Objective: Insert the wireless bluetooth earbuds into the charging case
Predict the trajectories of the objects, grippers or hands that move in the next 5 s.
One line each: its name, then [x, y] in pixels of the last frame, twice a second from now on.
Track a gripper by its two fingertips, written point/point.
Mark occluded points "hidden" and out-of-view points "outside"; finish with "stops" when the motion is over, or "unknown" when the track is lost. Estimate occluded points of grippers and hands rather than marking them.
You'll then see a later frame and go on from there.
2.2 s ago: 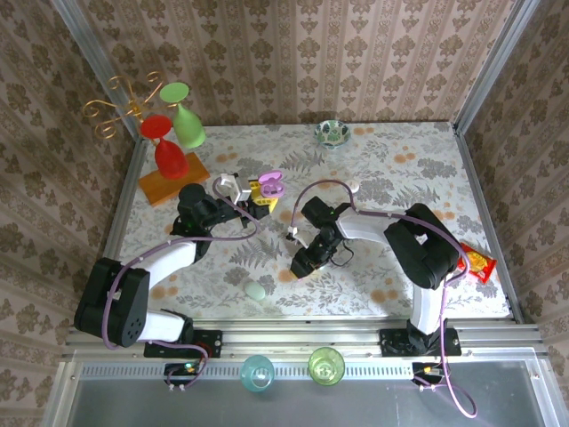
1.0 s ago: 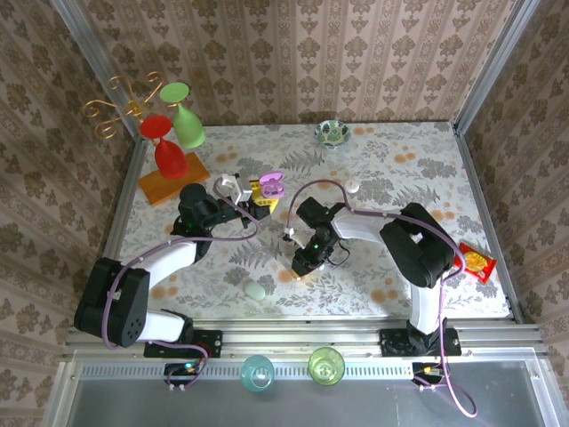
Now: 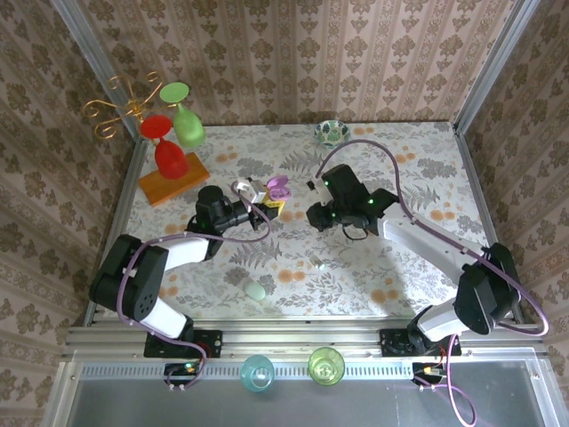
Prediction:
purple charging case: [278, 189] [284, 191] [289, 193] [289, 193] [289, 193] [291, 193] [289, 195] [288, 195] [288, 193] [288, 191] [291, 189]
robot's left gripper: [278, 193]/[283, 201] [286, 198]/[291, 206] [289, 199]/[294, 207] [290, 197]/[294, 206] [290, 198]/[294, 206] [289, 197]/[293, 206] [290, 198]/[294, 207] [288, 196]/[292, 205] [288, 190]/[293, 199] [290, 190]/[294, 199] [287, 185]/[296, 204]
robot's right gripper: [310, 216]/[315, 215] [296, 193]/[300, 191] [290, 196]/[295, 194] [286, 197]/[290, 195] [282, 198]/[291, 195] [290, 195]/[302, 190] [294, 177]/[317, 175] [295, 194]/[316, 192] [296, 194]/[306, 202] [291, 190]/[293, 196] [294, 191]/[295, 194]

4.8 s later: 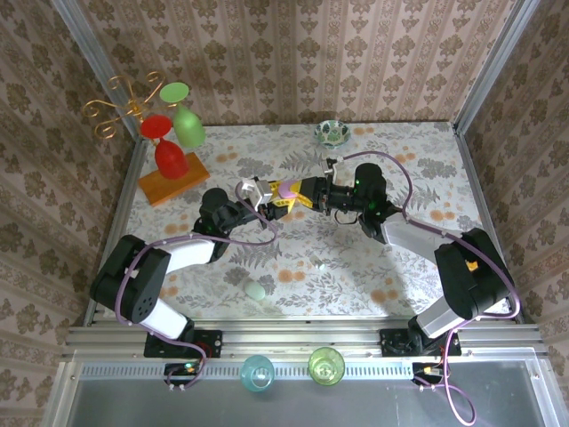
purple charging case: [287, 189] [297, 188] stops
mint green charging case: [255, 291] [255, 291] [255, 291] [255, 291] [255, 291] [255, 291] [255, 291] [255, 289] [276, 255] [293, 233] [304, 220]
robot's left gripper: [289, 189]/[294, 198] [279, 185]/[294, 212] [270, 198]/[287, 224] [264, 196]/[283, 220] [240, 191]/[266, 204] [230, 190]/[257, 197] [230, 191]/[256, 198] [228, 190]/[255, 197] [234, 186]/[259, 196] [266, 189]/[283, 215] [294, 209]/[296, 236]
robot's right gripper: [291, 189]/[293, 193] [304, 188]/[307, 192] [300, 188]/[305, 191] [296, 181]/[309, 188] [298, 206]/[320, 202] [266, 287]/[276, 259] [254, 300]/[260, 276] [257, 293]/[260, 280] [276, 269]/[279, 259] [311, 224]/[315, 215] [306, 231]/[308, 220]

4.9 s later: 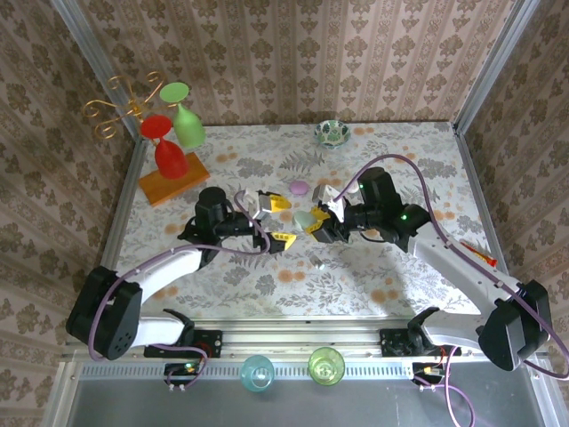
mint green charging case: [304, 219] [303, 222] [302, 222] [303, 223] [302, 223] [302, 221] [303, 221] [303, 220] [302, 218] [301, 215] [296, 208]
robot's left gripper: [291, 207]/[295, 236] [299, 218]/[298, 237] [301, 220]/[300, 234] [302, 221]/[301, 235] [302, 219]/[301, 236] [302, 222]/[301, 233] [302, 223]/[301, 233] [302, 222]/[301, 231] [301, 222]/[301, 231] [301, 221]/[300, 230] [293, 211]/[295, 220]
robot's right gripper: [306, 230]/[309, 219] [306, 232]/[307, 221] [305, 233]/[306, 222] [305, 234]/[306, 223] [305, 233]/[306, 222] [304, 232]/[306, 221] [304, 233]/[307, 215] [306, 230]/[311, 211] [309, 223]/[315, 204] [311, 218]/[320, 196] [328, 197]/[343, 178]

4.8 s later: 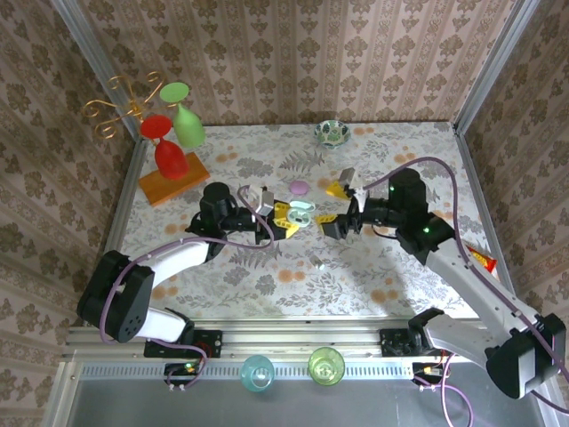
mint green charging case: [300, 213] [290, 200] [287, 195] [286, 193] [285, 194] stops
mint green earbud: [321, 266] [321, 266] [321, 266] [321, 266] [321, 266] [317, 265] [313, 267] [311, 268] [309, 266] [308, 266] [315, 260]
robot's left gripper: [297, 216]/[297, 225] [288, 203]/[291, 212] [284, 197]/[288, 205] [284, 197]/[287, 206] [283, 197]/[287, 206] stops
robot's right gripper: [316, 217]/[327, 192] [346, 180]/[364, 177] [351, 222]/[367, 225] [329, 242]/[339, 246] [318, 260]/[327, 266] [315, 259]/[322, 264] [312, 259]/[317, 263] [310, 261]/[316, 265] [307, 262]/[312, 265] [307, 263]/[311, 266] [315, 255]/[318, 256]

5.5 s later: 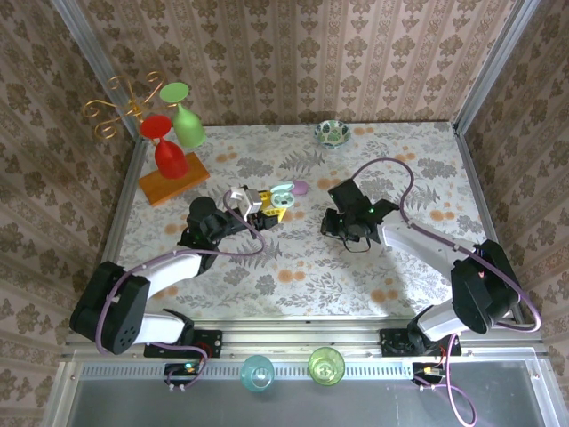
robot's right gripper: [325, 228]/[329, 230] [322, 217]/[326, 218] [294, 190]/[298, 191] [287, 190]/[290, 191] [286, 193]/[290, 193] [288, 194]/[291, 195] [286, 196]/[291, 197] [282, 195]/[294, 196] [291, 188]/[306, 190] [296, 187]/[313, 185] [298, 201]/[316, 193]

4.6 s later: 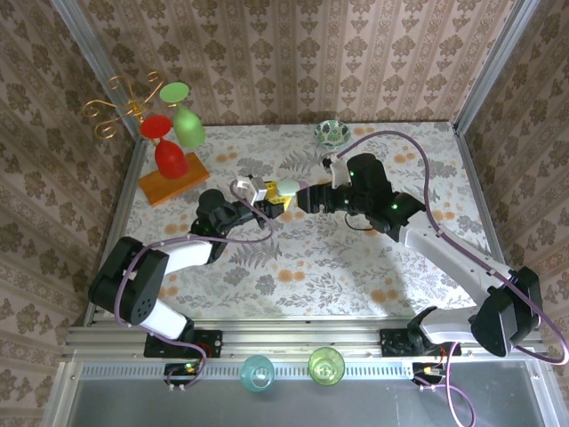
robot's right gripper: [297, 195]/[315, 190] [297, 199]/[315, 191] [299, 193]/[317, 186] [299, 182]/[317, 176] [332, 194]/[352, 191] [343, 228]/[362, 229] [330, 230]/[349, 230] [336, 243]/[353, 244] [338, 251]/[357, 254] [348, 246]/[366, 244] [336, 240]/[351, 237]

